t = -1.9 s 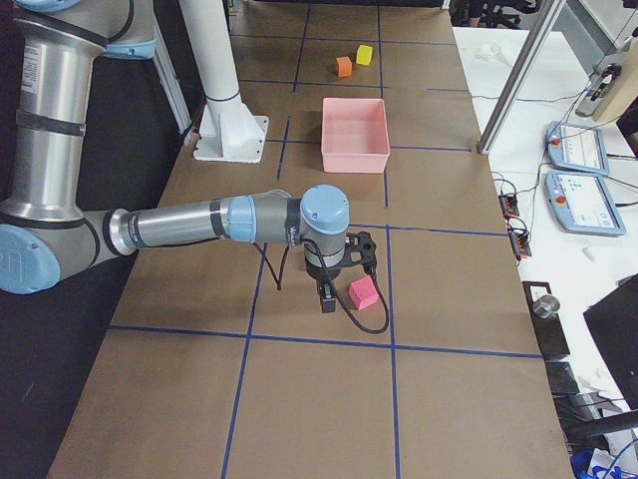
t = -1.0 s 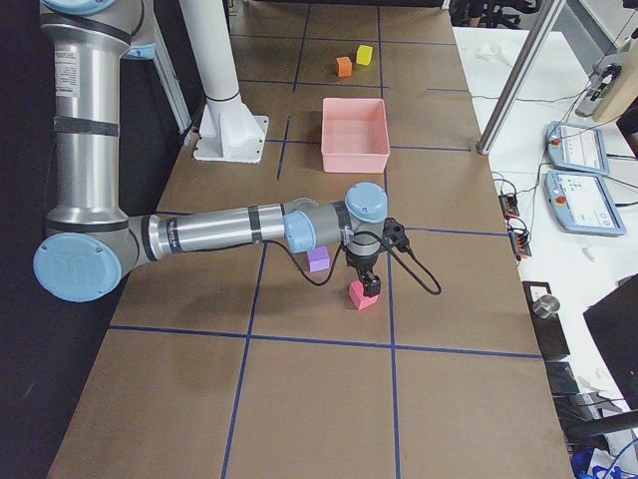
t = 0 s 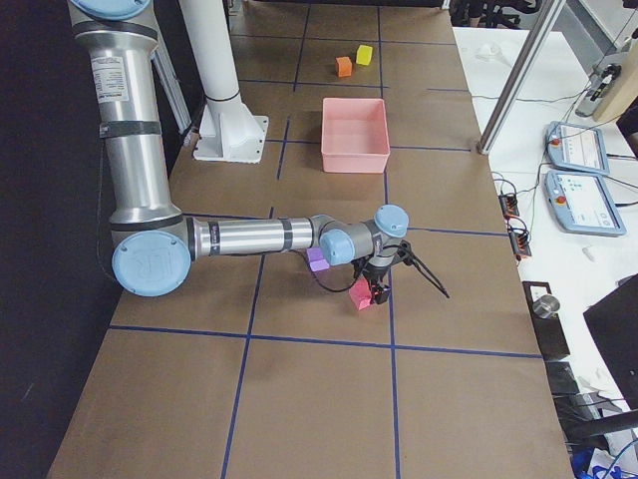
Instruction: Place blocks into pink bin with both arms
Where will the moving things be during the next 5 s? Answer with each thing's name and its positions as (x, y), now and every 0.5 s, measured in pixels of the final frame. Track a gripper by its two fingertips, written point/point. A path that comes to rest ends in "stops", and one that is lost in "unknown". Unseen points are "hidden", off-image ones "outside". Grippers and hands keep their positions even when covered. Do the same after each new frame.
red-pink block: (363, 293) (369, 278) (375, 245) (380, 176) (365, 158) (355, 147) (362, 148) stops
robot's left gripper: outside outside outside outside outside outside/(358, 1) (373, 18)/(368, 26) (371, 38)/(367, 46) (366, 46)/(362, 54) (363, 51)/(359, 60) (366, 54)/(363, 59)
robot's right gripper: (357, 278)/(372, 301) (358, 282)/(369, 299) (375, 240)/(383, 255) (378, 169)/(380, 183) (362, 129)/(361, 141) (354, 116)/(351, 133) (363, 119)/(365, 136) (371, 131)/(375, 150) (370, 135)/(375, 154) (371, 139)/(377, 158) (376, 153)/(385, 173)

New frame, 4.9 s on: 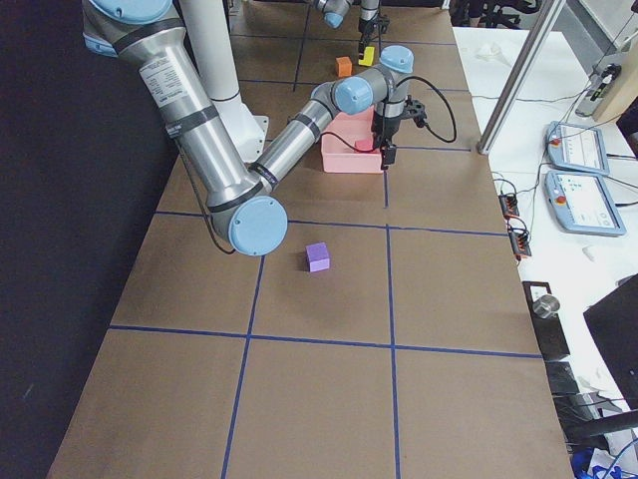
purple block: (318, 256) (318, 256) (318, 256) (318, 256) (318, 256) (318, 256) (318, 256) (324, 237) (335, 201) (345, 165) (342, 151)
yellow block: (366, 56) (373, 58) (381, 60) (357, 91) (352, 106) (348, 121) (348, 122) hidden hidden hidden hidden
robot's left gripper: (365, 54)/(362, 59) (378, 52)/(377, 57) (376, 60)/(378, 66) (353, 91)/(354, 98) (348, 91)/(350, 103) (348, 90)/(349, 103) (347, 90)/(349, 102) (347, 90)/(349, 102) (349, 78)/(347, 90) (360, 59)/(353, 71) (359, 44)/(350, 54)
robot's right gripper: (376, 149)/(383, 169) (372, 181)/(384, 203) (347, 210)/(360, 234) (330, 233)/(341, 258) (324, 237)/(333, 261) (322, 237)/(330, 260) (316, 246)/(323, 268) (317, 249)/(323, 265) (325, 220)/(330, 235) (347, 164)/(349, 178) (345, 121)/(344, 133)

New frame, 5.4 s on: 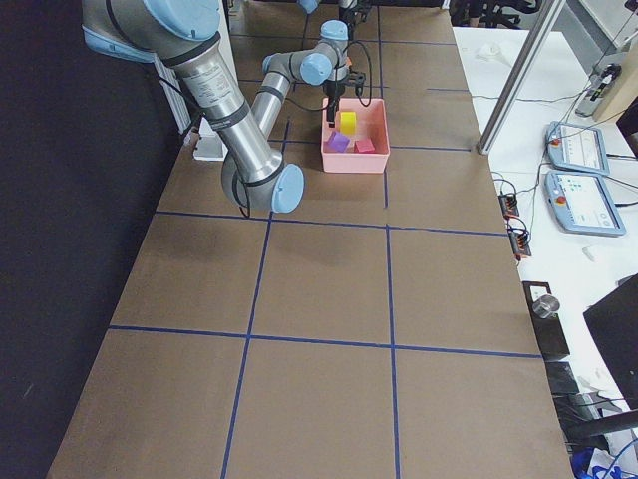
orange block: (343, 66) hidden hidden hidden hidden hidden hidden hidden hidden hidden (338, 141)
robot's left gripper: (351, 41)/(345, 51) (345, 41)/(346, 52) (340, 47)/(342, 58) (343, 56)/(345, 66) (340, 63)/(340, 74) (336, 68)/(336, 75) (346, 60)/(347, 67) (352, 68)/(353, 74) (347, 95)/(350, 104) (350, 77)/(348, 88) (368, 45)/(363, 56)
robot's right gripper: (336, 112)/(332, 127) (340, 112)/(337, 128) (340, 115)/(338, 132) (339, 118)/(338, 135) (339, 119)/(338, 136) (340, 119)/(339, 136) (345, 126)/(347, 144) (353, 148)/(360, 168) (357, 181)/(369, 204) (346, 215)/(360, 240) (323, 253)/(332, 283)

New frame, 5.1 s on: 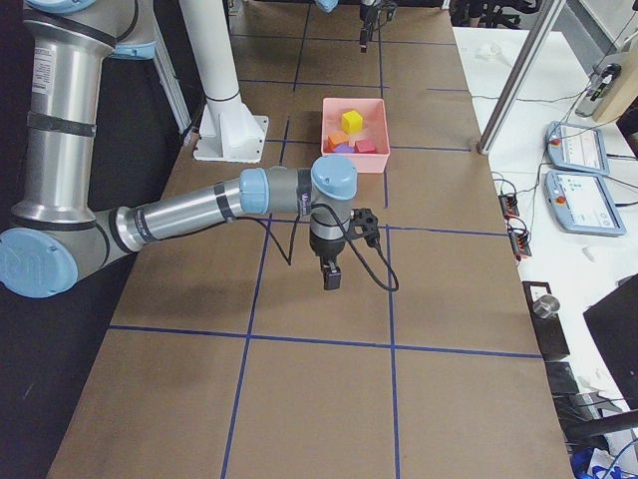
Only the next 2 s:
robot's left gripper: (371, 39)/(365, 50) (379, 2)/(372, 11) outside outside outside
robot's right gripper: (319, 258)/(327, 289) (305, 277)/(312, 311) (311, 277)/(317, 311) stops

